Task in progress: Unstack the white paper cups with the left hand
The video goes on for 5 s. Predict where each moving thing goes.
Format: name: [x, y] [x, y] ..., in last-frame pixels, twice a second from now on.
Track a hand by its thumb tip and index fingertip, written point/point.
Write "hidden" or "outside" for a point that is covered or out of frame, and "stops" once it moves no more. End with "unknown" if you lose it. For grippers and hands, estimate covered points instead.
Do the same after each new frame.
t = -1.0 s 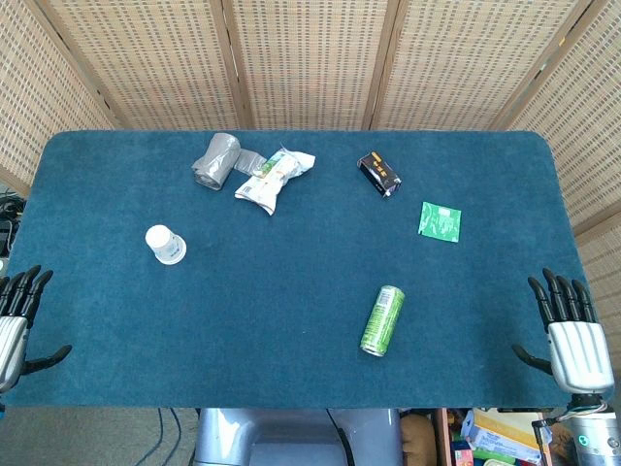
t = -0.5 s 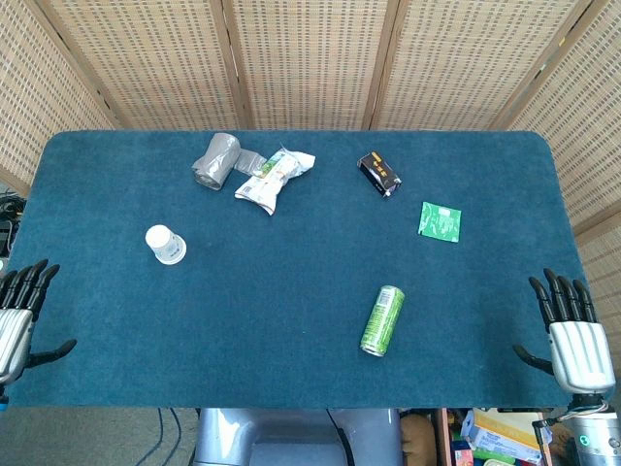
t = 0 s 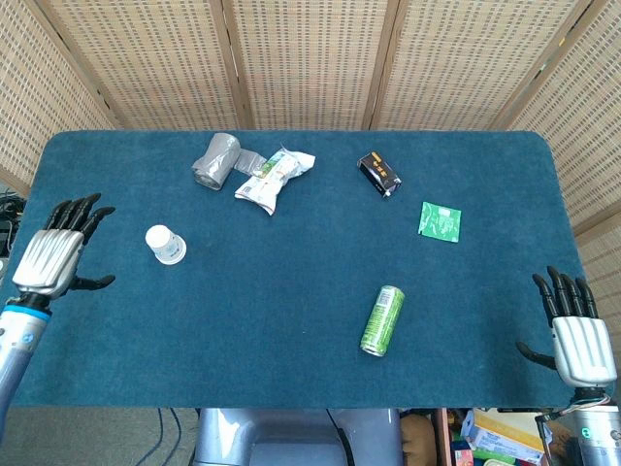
white paper cup: [165, 244] [165, 244] [165, 244] [165, 244] [165, 244] [165, 244] [164, 244] [162, 242] [161, 235] [166, 227] [185, 234]
left robot hand: [115, 278]/[115, 209] [140, 259]/[143, 208] [153, 258]/[155, 216] [157, 256]/[157, 219] [160, 254]/[160, 222] [161, 253]/[161, 225] [160, 251]/[159, 225] [158, 250]/[156, 223] [156, 243]/[154, 215] [160, 237]/[159, 206] [180, 242]/[178, 214]

